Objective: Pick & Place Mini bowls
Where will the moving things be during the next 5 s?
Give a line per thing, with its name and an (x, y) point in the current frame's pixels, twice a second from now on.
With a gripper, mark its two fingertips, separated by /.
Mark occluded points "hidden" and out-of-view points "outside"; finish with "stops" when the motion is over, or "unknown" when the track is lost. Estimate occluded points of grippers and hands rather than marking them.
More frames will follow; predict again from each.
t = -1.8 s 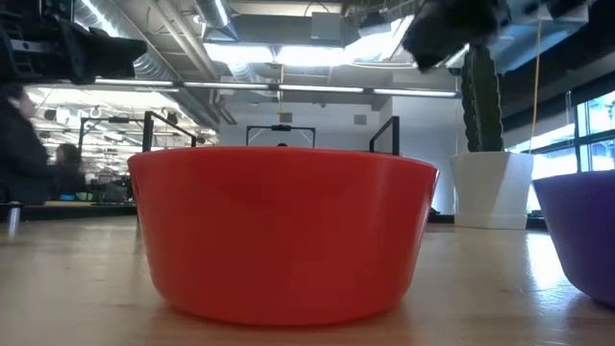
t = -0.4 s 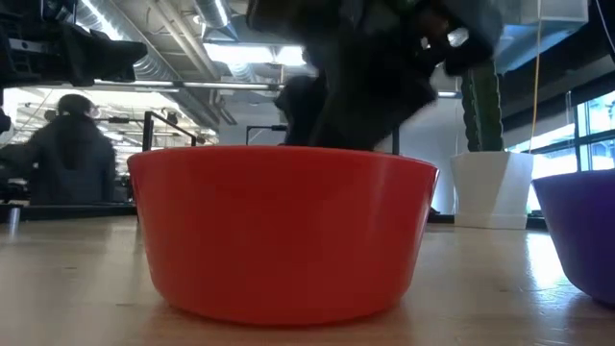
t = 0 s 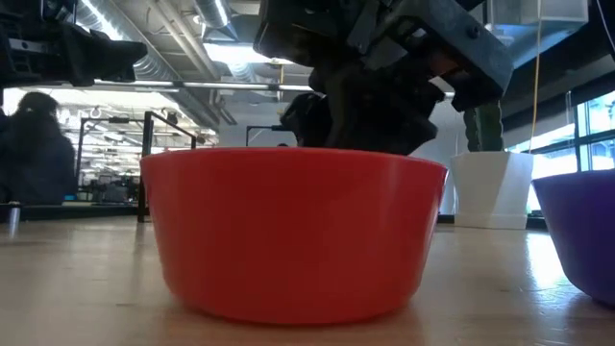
red mini bowl: (293, 234) (332, 232) hidden (488, 17) (514, 23) (520, 23) (433, 29) (336, 55) (311, 101) (286, 147) (281, 157)
robot's right gripper: (276, 212)/(262, 210) (264, 201)/(263, 201) outside outside (479, 35)/(478, 36) (480, 34)/(480, 34) (430, 33)/(430, 33) (312, 78)/(312, 78) (282, 134)/(282, 134) (284, 147)/(286, 147) (280, 141)/(283, 142)

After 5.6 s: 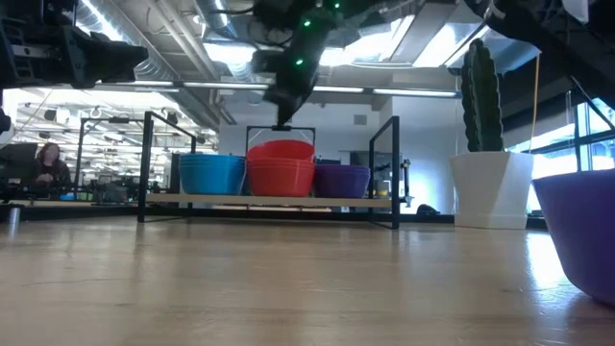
purple mini bowl: (588, 236) (588, 236) (588, 236) (588, 236) (588, 236) (588, 236) (588, 236) (564, 184) (525, 96) (485, 8) (537, 26)
robot's right gripper: (281, 122)/(281, 121) (285, 155)/(285, 155) (263, 54)/(263, 54) outside outside (584, 28)/(542, 50) (588, 179)/(481, 193) (592, 257)/(490, 247) (538, 249)/(532, 249) (408, 18)/(408, 18) (479, 31)/(479, 32)

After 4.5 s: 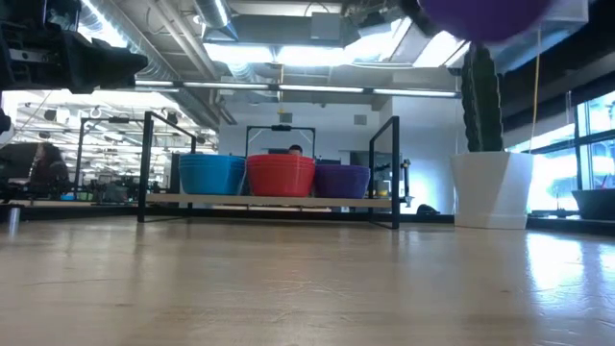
purple mini bowl: (485, 8) (537, 26) (555, 41) (549, 41) (446, 19) (346, 78) (339, 138) (342, 163) stops
robot's right gripper: (408, 18)/(408, 18) (479, 31)/(479, 32) (493, 65)/(492, 65) (492, 89)/(492, 89) (424, 21)/(424, 21) (323, 58)/(323, 58) (338, 143)/(338, 143) (338, 170)/(338, 170) (336, 171)/(337, 171) (332, 160)/(334, 160) (327, 139)/(333, 138)

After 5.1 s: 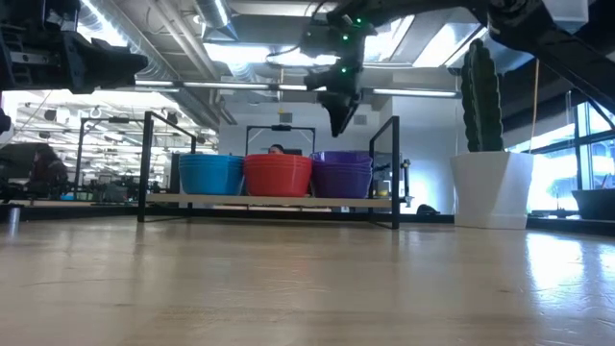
robot's right gripper: (329, 137)/(335, 134) (332, 152)/(332, 152) (334, 163)/(334, 163) (293, 32)/(293, 32) outside outside outside/(477, 0) (472, 37)/(471, 37) (464, 44)/(464, 44) (495, 26)/(495, 26) (496, 41)/(496, 41)

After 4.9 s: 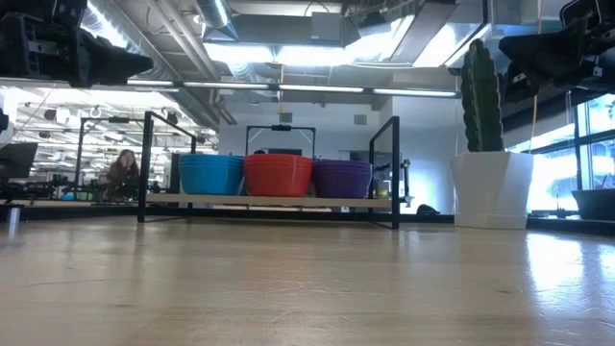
robot's right gripper: (496, 40)/(496, 40) (494, 54)/(494, 55) (495, 58)/(493, 60) (495, 72)/(492, 74) stops

